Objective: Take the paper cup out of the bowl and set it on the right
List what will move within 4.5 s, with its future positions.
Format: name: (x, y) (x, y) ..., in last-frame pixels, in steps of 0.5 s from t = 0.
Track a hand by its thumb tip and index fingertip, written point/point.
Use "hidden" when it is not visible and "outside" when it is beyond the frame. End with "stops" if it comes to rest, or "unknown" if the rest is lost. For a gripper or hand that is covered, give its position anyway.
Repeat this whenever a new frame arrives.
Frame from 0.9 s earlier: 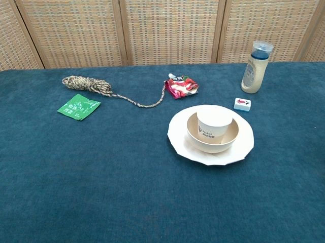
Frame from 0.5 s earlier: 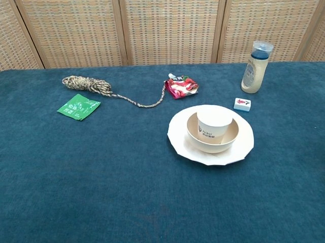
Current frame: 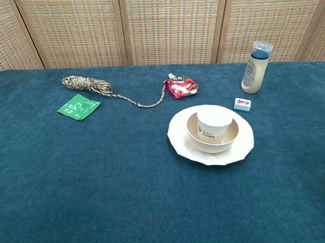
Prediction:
white paper cup: (214, 126) (214, 126) (214, 126) (214, 126) (212, 124) (224, 91) (271, 88) (296, 107) (299, 113) (299, 113)
five-fingered robot hand: outside (272, 125)/(242, 62) (222, 127)/(203, 91) (221, 134)/(204, 102) (216, 131)/(204, 105) (228, 97)/(218, 71) (275, 94)/(267, 69) (300, 113)/(289, 85) (305, 122)/(287, 75) outside

